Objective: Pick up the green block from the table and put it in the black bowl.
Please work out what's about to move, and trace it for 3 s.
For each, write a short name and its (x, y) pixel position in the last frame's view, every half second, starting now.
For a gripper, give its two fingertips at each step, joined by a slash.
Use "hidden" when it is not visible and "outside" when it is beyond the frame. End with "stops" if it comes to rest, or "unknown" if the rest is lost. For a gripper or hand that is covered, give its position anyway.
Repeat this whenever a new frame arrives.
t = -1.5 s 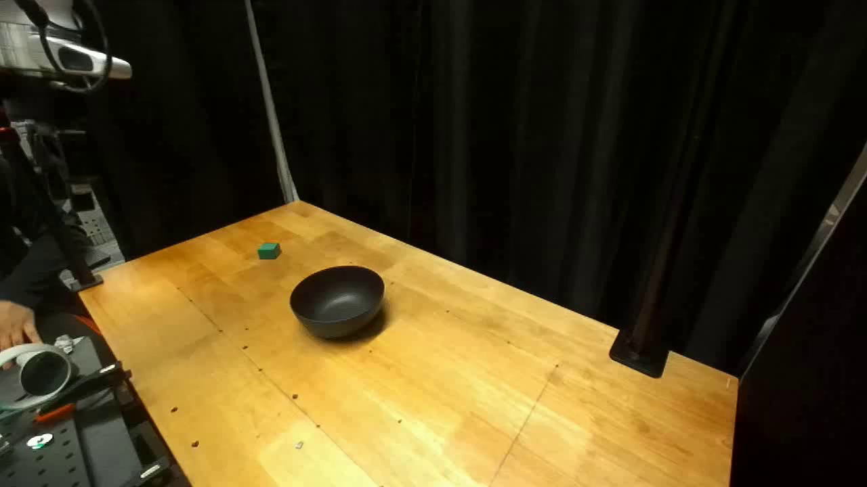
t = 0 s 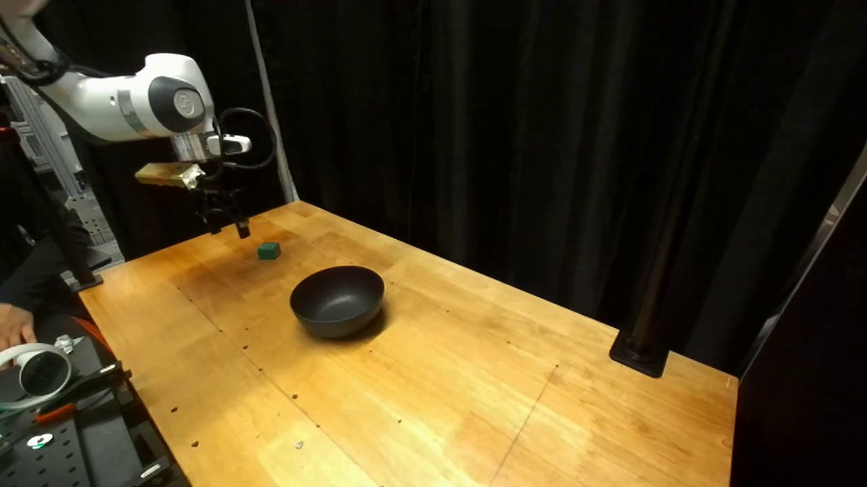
green block: (268, 250) (268, 250) (266, 249) (277, 238) (293, 221) (294, 241) (350, 298)
gripper: (246, 236)/(219, 233) (275, 250)/(249, 247) (281, 254)/(265, 252) (286, 246)/(275, 245) (312, 223)/(302, 224) (310, 245)/(303, 244) (297, 229)/(291, 226)

